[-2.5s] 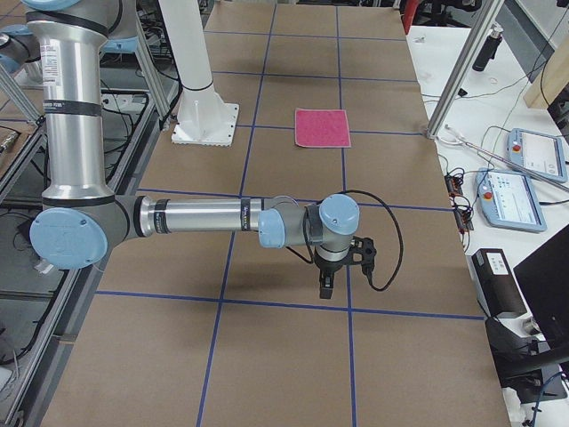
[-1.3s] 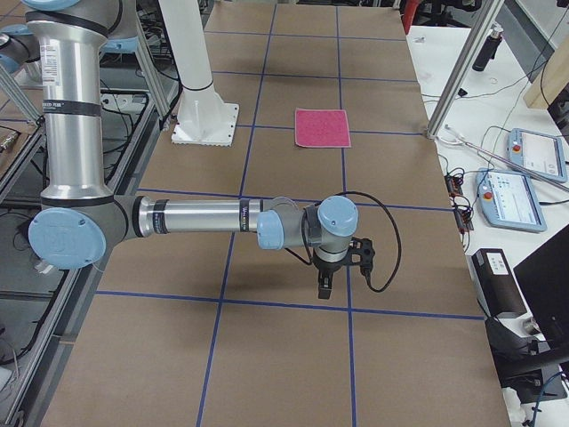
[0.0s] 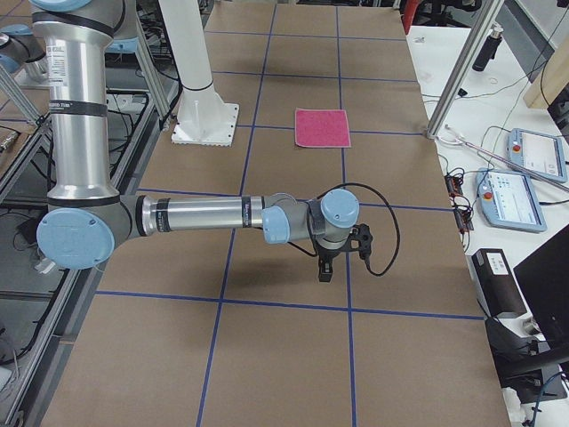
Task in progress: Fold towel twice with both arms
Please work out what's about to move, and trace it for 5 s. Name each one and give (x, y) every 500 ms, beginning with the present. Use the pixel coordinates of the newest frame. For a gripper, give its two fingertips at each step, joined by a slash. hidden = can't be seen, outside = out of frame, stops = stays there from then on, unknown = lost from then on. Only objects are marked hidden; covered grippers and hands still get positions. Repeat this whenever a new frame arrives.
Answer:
robot's left gripper: outside/(306, 1) outside/(306, 1) outside/(306, 1) outside/(309, 1) outside/(315, 4) (321, 13)/(322, 19) (322, 28)/(324, 34) (319, 42)/(323, 48) stops
robot's right gripper: (322, 247)/(322, 276) (317, 220)/(321, 245) (315, 178)/(315, 200) (309, 142)/(305, 160) (301, 127)/(293, 144) (300, 126)/(291, 141) (301, 128)/(293, 140) (302, 130)/(293, 144) (301, 137)/(295, 144) stops

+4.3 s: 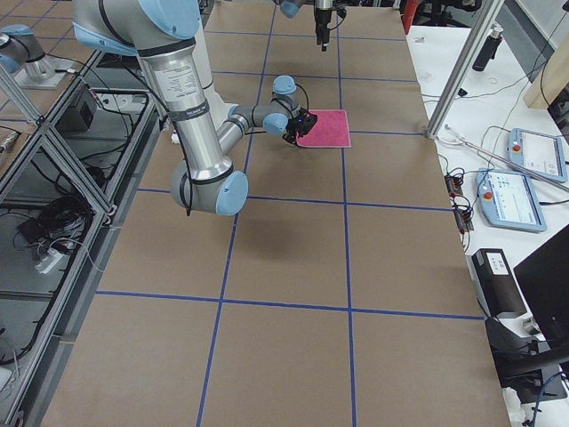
pink and grey towel: (322, 128) (322, 128) (322, 128) (322, 128) (322, 128) (322, 128) (320, 129) (318, 130) (316, 131) (311, 133) (308, 134)
robot's left gripper: (318, 46)/(323, 52) (318, 46)/(323, 52) (318, 46)/(323, 52) (318, 46)/(323, 52) (318, 46)/(323, 52) (318, 46)/(323, 52) (319, 46)/(324, 52) (319, 50)/(324, 55) (314, 69)/(320, 75) (303, 84)/(309, 91) (291, 94)/(297, 101)
robot's right gripper: (301, 137)/(295, 144) (302, 138)/(296, 145) (302, 140)/(297, 147) (302, 140)/(297, 145) (301, 140)/(298, 145) (300, 142)/(299, 143) (300, 142)/(299, 142) (297, 141)/(297, 141) (292, 140)/(292, 140) (284, 142)/(284, 142) (281, 143)/(281, 143)

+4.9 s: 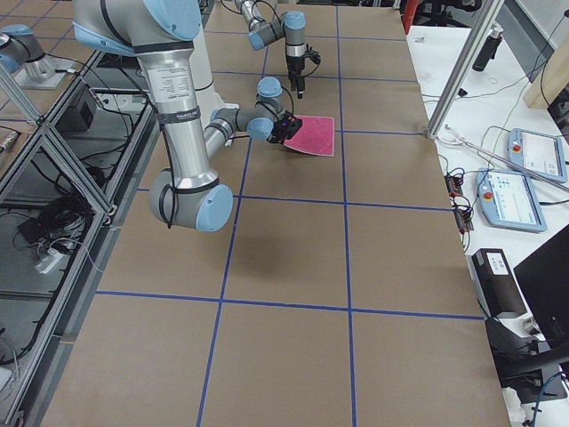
robot's left gripper: (294, 92)/(300, 99) (283, 102)/(287, 109) (278, 107)/(281, 112) (279, 108)/(282, 113) (280, 110)/(282, 114) (280, 110)/(282, 114) (282, 111)/(284, 115) (282, 113)/(284, 115) (282, 114)/(282, 115) stops

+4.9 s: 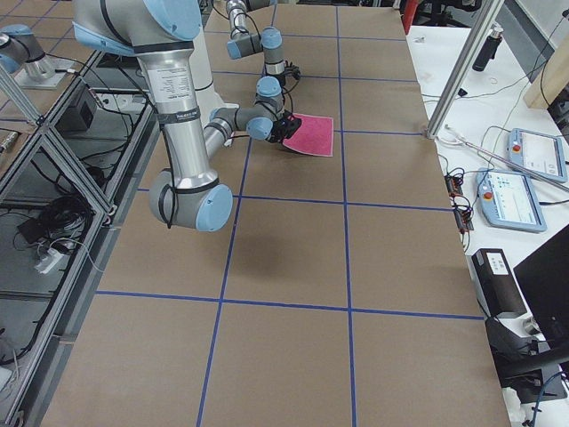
robot's left gripper: (281, 113)/(281, 113) (279, 110)/(279, 110) (278, 110)/(278, 110) (285, 108)/(285, 108) (296, 105)/(296, 105) (306, 109)/(306, 109) (313, 110)/(313, 110) (319, 111)/(319, 112) (320, 113)/(320, 113) (322, 113)/(322, 113) (324, 110)/(327, 112)
robot's right gripper: (281, 142)/(281, 142) (278, 140)/(278, 140) (276, 139)/(276, 139) (281, 138)/(281, 138) (296, 137)/(296, 137) (307, 139)/(307, 139) (313, 140)/(313, 140) (317, 142)/(317, 142) (318, 145)/(318, 145) (321, 144)/(318, 148) (326, 139)/(317, 149)

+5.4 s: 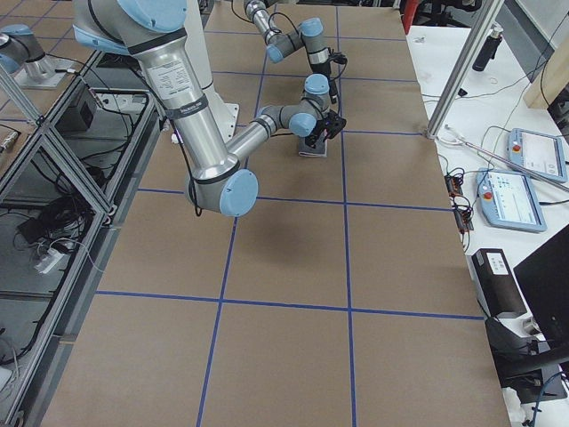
pink and grey towel: (314, 136) (314, 136) (314, 136) (314, 136) (314, 136) (314, 136) (314, 136) (312, 135) (307, 133) (301, 131) (295, 128)
robot's right gripper: (328, 133)/(314, 147) (323, 137)/(306, 147) (312, 145)/(299, 151) (310, 146)/(298, 152) (307, 149)/(296, 154) (305, 151)/(295, 155) (300, 152)/(300, 152) (298, 147)/(298, 147) (288, 139)/(288, 139) (278, 131)/(278, 131) (271, 124)/(270, 124)

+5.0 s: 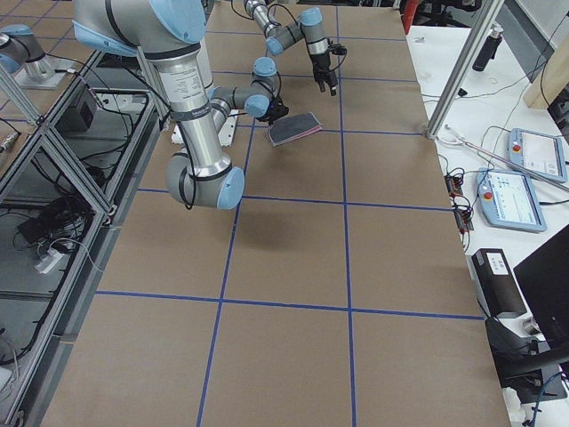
robot's left gripper: (324, 92)/(334, 96) (324, 92)/(333, 96) (324, 92)/(333, 95) (314, 89)/(323, 92) (290, 94)/(301, 97) (266, 105)/(276, 109) (259, 112)/(267, 116) (259, 117)/(266, 120) (259, 119)/(265, 122) (260, 121)/(265, 124) (263, 123)/(263, 123)
robot's right gripper: (270, 124)/(270, 124) (267, 121)/(267, 121) (265, 118)/(265, 118) (274, 115)/(262, 121) (299, 117)/(281, 127) (314, 126)/(298, 138) (317, 131)/(301, 144) (316, 134)/(301, 147) stops

